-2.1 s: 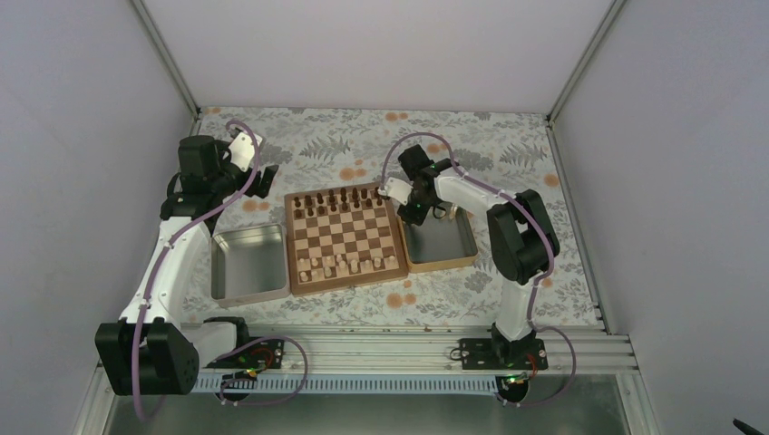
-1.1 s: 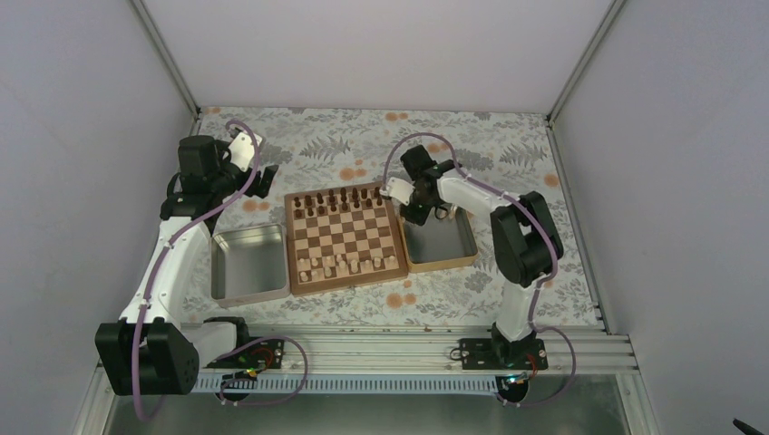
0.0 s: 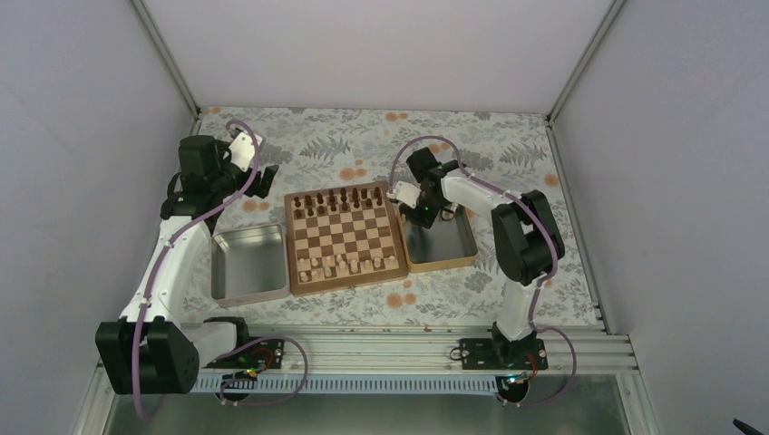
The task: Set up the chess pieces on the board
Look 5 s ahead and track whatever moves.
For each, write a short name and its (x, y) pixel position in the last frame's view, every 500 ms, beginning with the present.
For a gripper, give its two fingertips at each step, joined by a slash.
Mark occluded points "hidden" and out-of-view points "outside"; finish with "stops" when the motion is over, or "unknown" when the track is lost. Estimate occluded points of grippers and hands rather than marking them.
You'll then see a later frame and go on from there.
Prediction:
robot's right gripper: (415, 224)/(419, 215) (415, 220)/(416, 216) (419, 213)/(420, 210) (379, 214)/(380, 211) (358, 241)/(358, 238) (353, 252)/(353, 250) (353, 255)/(353, 252) (353, 258)/(354, 249) (366, 247)/(367, 237) (401, 225)/(405, 217) (411, 224)/(415, 215)

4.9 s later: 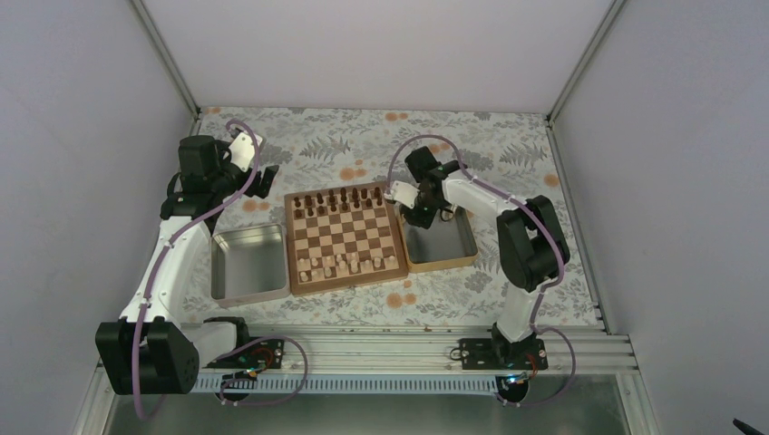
robot's right gripper: (412, 223)/(416, 214) (409, 223)/(413, 214) (407, 222)/(410, 213) (405, 221)/(409, 212) (404, 221)/(408, 212) (403, 220)/(404, 218) (412, 211)/(413, 208) (384, 224)/(384, 222) (365, 251)/(366, 248) stops

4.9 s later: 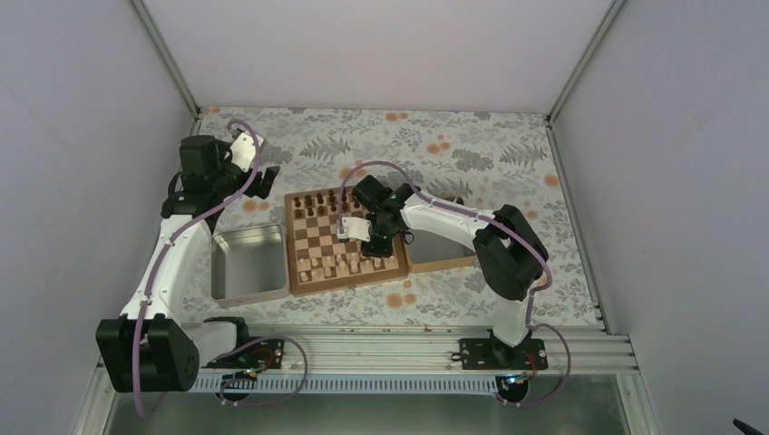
robot's right gripper: (365, 255)/(365, 249) (366, 252)/(367, 244) (405, 215)/(408, 207) (437, 214)/(443, 206) (443, 215)/(449, 207) (442, 213)/(444, 210) (397, 207)/(398, 204) (374, 239)/(374, 236) (376, 250)/(377, 248) (376, 253)/(377, 246) (382, 250)/(384, 241)

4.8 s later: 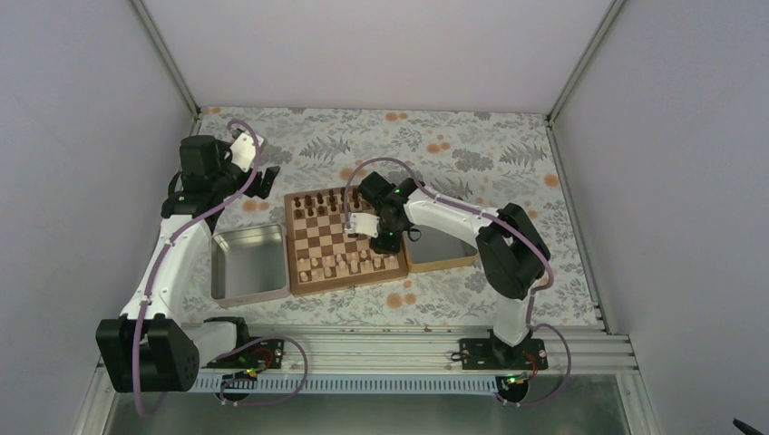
robot's right gripper: (378, 252)/(379, 244) (412, 221)/(416, 212) (441, 220)/(446, 212) (449, 218)/(456, 209) (451, 214)/(457, 205) (449, 215)/(456, 206) (448, 217)/(455, 209) (449, 216)/(450, 214) (422, 201)/(423, 199) (387, 230)/(388, 227) (386, 247)/(387, 244)

